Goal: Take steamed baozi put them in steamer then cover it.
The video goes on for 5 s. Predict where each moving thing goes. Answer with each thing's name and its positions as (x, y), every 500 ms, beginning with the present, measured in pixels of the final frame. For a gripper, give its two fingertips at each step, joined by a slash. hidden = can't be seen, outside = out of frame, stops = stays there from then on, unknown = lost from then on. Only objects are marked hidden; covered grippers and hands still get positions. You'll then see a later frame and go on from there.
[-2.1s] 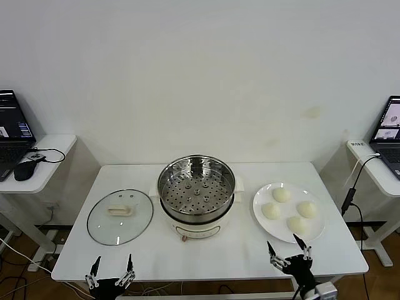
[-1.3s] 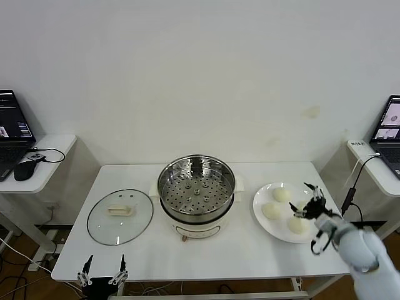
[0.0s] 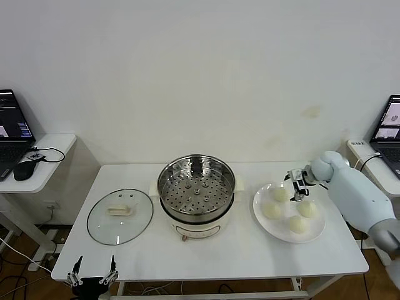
white baozi: (281, 194) (281, 194) (281, 194) (283, 186) (258, 170) (226, 153) (201, 162) (194, 170) (192, 173) stops
robot's left gripper: (81, 256)/(112, 255) (80, 255)/(111, 254) (80, 256)/(110, 255) (81, 253)/(112, 252) (84, 247)/(114, 245) (86, 241)/(115, 237) (85, 239)/(114, 233) (85, 238)/(114, 233) (86, 238)/(115, 233) (87, 235)/(116, 231) (84, 232)/(114, 229)
robot's right gripper: (285, 182)/(290, 201) (280, 185)/(285, 202) (281, 189)/(285, 202) (283, 179)/(286, 193) (264, 150)/(267, 166) (217, 143)/(224, 159) (191, 161)/(203, 175) (187, 166)/(201, 176) (186, 166)/(203, 178) (203, 146)/(217, 165) (258, 160)/(267, 182)

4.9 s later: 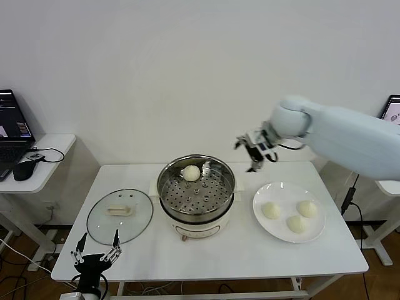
white baozi: (271, 211) (271, 211) (271, 211) (271, 211) (271, 211) (270, 203) (270, 191) (256, 170) (214, 167) (187, 179) (180, 184)
robot's left gripper: (85, 233)/(115, 230) (82, 233)/(112, 230) (79, 236)/(109, 233) (78, 237)/(108, 234) (79, 236)/(109, 233) (78, 236)/(109, 233) (79, 233)/(110, 230) (82, 230)/(113, 227) stops
robot's right gripper: (247, 155)/(256, 177) (280, 183)/(287, 205) (280, 200)/(287, 221) (273, 200)/(279, 220) (269, 201)/(275, 220) (269, 204)/(273, 220) (272, 193)/(277, 210) (251, 157)/(255, 176) (208, 160)/(210, 179) (186, 174)/(186, 193) (180, 177)/(179, 197)

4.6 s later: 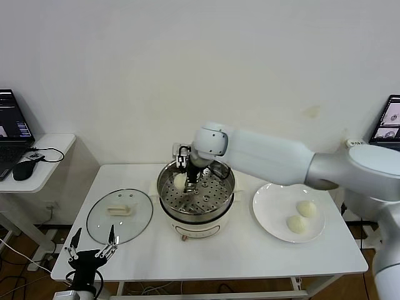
white baozi: (182, 182) (180, 184) (177, 187) stops
white baozi: (297, 224) (297, 224) (297, 224) (297, 224) (297, 224) (297, 224) (297, 223) (297, 222) (294, 210) (271, 181) (228, 170)
robot's right gripper: (184, 176)/(184, 194) (180, 176)/(179, 197) (193, 166)/(195, 188) (251, 167)/(257, 190) (294, 194)/(301, 217) (302, 211)/(308, 233) (294, 214)/(300, 236) (295, 217)/(299, 234) (295, 207)/(299, 222) (268, 165)/(271, 180) (215, 164)/(222, 180)

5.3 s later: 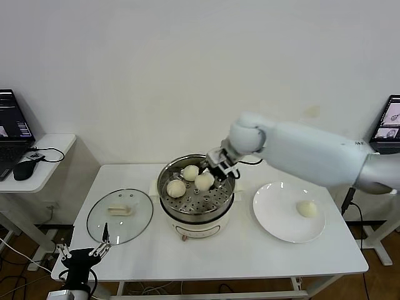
white baozi: (204, 181) (196, 194) (194, 202) stops
robot's right gripper: (198, 179)/(208, 194) (189, 193)/(203, 204) (186, 197)/(205, 210) (192, 172)/(210, 189) (244, 158)/(252, 180) (292, 180)/(296, 202) (313, 196)/(313, 216) (313, 201)/(312, 220) (312, 203)/(310, 219) (311, 205)/(310, 218) (309, 198)/(308, 211)

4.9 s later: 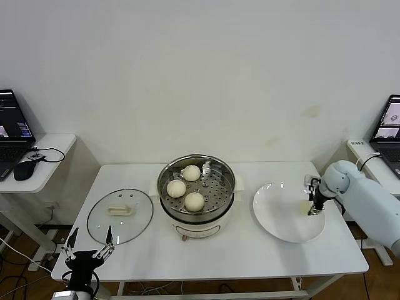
white baozi: (307, 207) (289, 181) (244, 166) (214, 176) (208, 181) (211, 180) (214, 182) (215, 185) stops
robot's left gripper: (77, 228)/(109, 225) (80, 224)/(112, 223) (81, 224)/(112, 222) (78, 225)/(110, 223) (79, 224)/(110, 222) (79, 224)/(110, 222) (79, 223)/(110, 221) (79, 222)/(111, 220) (78, 223)/(109, 221) (76, 222)/(107, 221) (70, 211)/(99, 218)
robot's right gripper: (310, 202)/(309, 214) (289, 173)/(290, 187) (242, 157)/(244, 172) (213, 171)/(216, 187) (209, 176)/(212, 190) (214, 173)/(216, 187) (217, 177)/(218, 192) (219, 170)/(219, 191) (219, 158)/(215, 180) (233, 149)/(218, 167) (291, 159)/(266, 168)

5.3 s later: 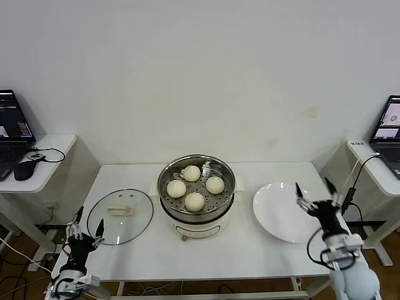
glass lid with cream handle: (120, 217) (120, 217) (120, 216) (120, 215) (119, 214) (115, 206) (111, 197) (123, 190) (158, 183) (177, 180) (189, 178)
robot's left gripper: (85, 206)/(103, 219) (108, 201)/(117, 215) (115, 196)/(120, 211) (115, 186)/(119, 201) (117, 188)/(119, 196) (105, 187)/(106, 189) (89, 174)/(90, 175) (119, 165)/(120, 167) (156, 157)/(157, 159) (178, 153)/(178, 155) (189, 154)/(190, 156)
robot's right gripper: (330, 181)/(302, 184) (363, 207)/(331, 206) (374, 221)/(340, 218) (373, 227)/(340, 224) (368, 228)/(336, 225) (360, 225)/(329, 224) (348, 222)/(317, 222) (332, 223)/(303, 225) (321, 227)/(293, 229) (313, 229)/(286, 231) (309, 229)/(283, 232)

